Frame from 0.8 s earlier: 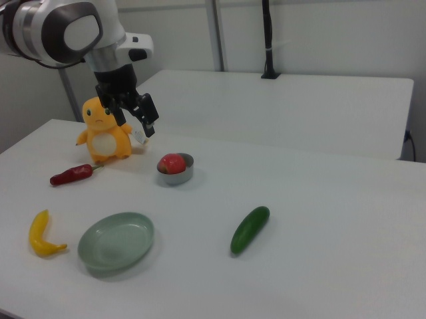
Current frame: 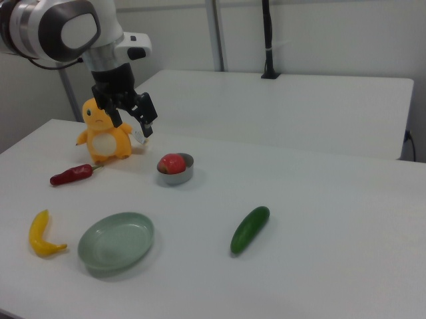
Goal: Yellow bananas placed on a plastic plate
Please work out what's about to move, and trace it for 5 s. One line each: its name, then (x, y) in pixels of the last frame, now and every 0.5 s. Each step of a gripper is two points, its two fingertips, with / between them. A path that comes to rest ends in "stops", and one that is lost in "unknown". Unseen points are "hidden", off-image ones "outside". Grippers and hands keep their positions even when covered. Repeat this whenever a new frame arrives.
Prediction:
yellow banana: (41, 237) (41, 237) (41, 237) (41, 237) (41, 237) (41, 237) (41, 237) (43, 236) (48, 229) (68, 206) (85, 206)
gripper: (149, 135)/(121, 127) (133, 128)/(103, 124) (88, 140)/(54, 141) (56, 162)/(21, 167) (46, 199)/(12, 205) (47, 218)/(13, 225) (56, 229)/(25, 237) (45, 235)/(35, 238) (47, 230)/(36, 232) (73, 190)/(62, 192) (93, 203)/(83, 204)

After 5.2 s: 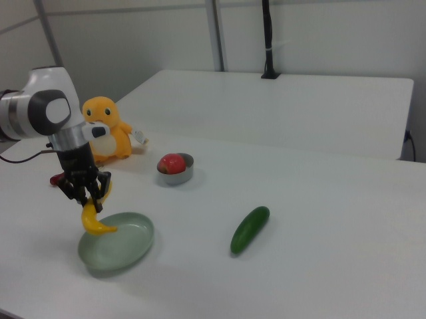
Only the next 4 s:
yellow banana: (93, 213) (95, 225) (97, 236) (98, 242) stops
gripper: (100, 212)/(90, 213) (103, 233)/(91, 233) (120, 221)/(89, 222) (133, 196)/(103, 195) (158, 153)/(130, 144) (153, 126)/(126, 115) (141, 131)/(114, 121) (140, 129)/(113, 119) (136, 131)/(108, 122)

